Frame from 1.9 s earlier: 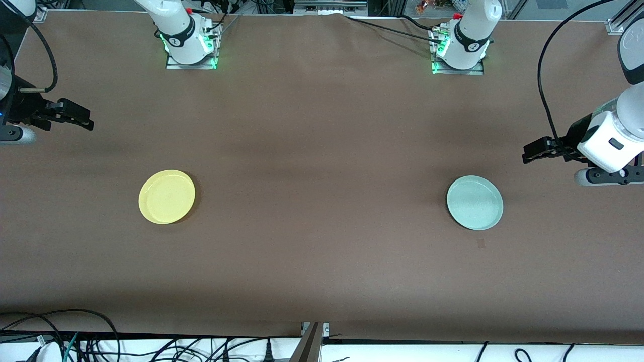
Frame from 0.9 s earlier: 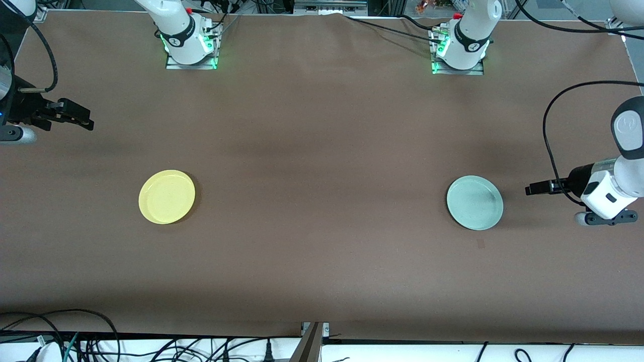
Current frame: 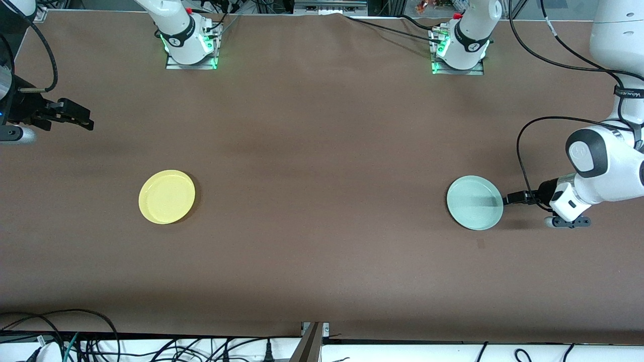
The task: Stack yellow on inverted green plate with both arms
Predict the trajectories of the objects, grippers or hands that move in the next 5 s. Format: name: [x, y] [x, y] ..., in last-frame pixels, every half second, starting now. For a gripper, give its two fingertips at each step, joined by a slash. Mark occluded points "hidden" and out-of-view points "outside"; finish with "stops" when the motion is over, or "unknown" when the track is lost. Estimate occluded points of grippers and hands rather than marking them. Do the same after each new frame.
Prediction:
pale green plate: [475, 202] [475, 202] [474, 202] [473, 203] [470, 208] [467, 213] [461, 223] [451, 236] [439, 247] [426, 253] [402, 240]
robot's left gripper: [505, 202]/[528, 202] [496, 204]/[518, 204] [494, 203]/[510, 204] [498, 203]/[501, 203] [499, 203]/[499, 203] [497, 212]/[498, 212] [492, 228]/[493, 228] [481, 243]/[482, 244] [470, 256]/[471, 256] [444, 258]/[445, 259] [408, 235]/[409, 235]

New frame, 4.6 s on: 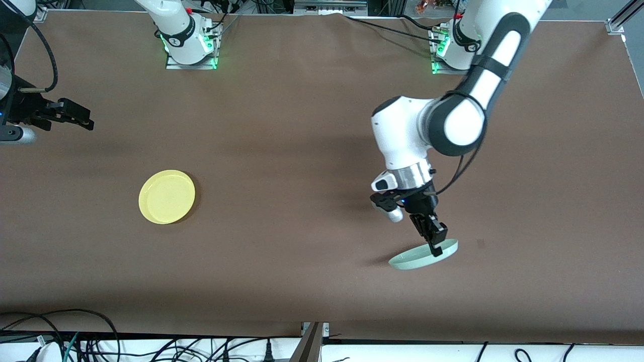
pale green plate: [423, 254] [396, 235] [374, 223] [366, 216] [360, 211] [355, 209] [356, 214] stops
robot's left gripper: [438, 254]/[439, 255] [402, 231]/[403, 231] [379, 216]/[379, 216] [371, 208]/[371, 208] [359, 199]/[359, 199] [343, 181]/[347, 182] [331, 169]/[347, 173] [349, 183]/[375, 191] [408, 193]/[443, 203] [488, 194]/[526, 197] [536, 177]/[575, 176]
robot's right gripper: [51, 127]/[90, 126] [51, 127]/[90, 126] [51, 127]/[90, 126] [51, 127]/[90, 126] [51, 127]/[90, 126] [51, 127]/[90, 126] [51, 127]/[90, 126] [51, 127]/[90, 127] [76, 160]/[111, 160] [105, 201]/[130, 202] [135, 203]/[142, 203]

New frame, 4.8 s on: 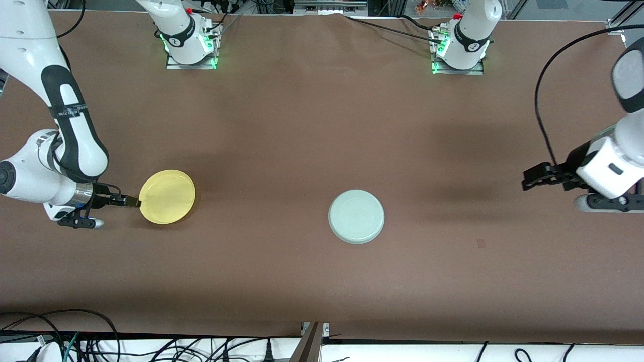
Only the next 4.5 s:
yellow plate: [167, 196] [165, 202] [184, 204] [250, 206] [318, 207] [359, 210] stops
robot's left gripper: [523, 186]/[561, 187] [541, 174]/[579, 173] stops
robot's right gripper: [124, 202]/[138, 203] [140, 203]/[142, 203] [157, 204]/[157, 204] [241, 201]/[241, 201] [324, 195]/[324, 196] [336, 197]/[336, 197] [328, 198]/[340, 202] [277, 185]/[306, 194] [183, 175]/[218, 181] [82, 143]/[123, 140]

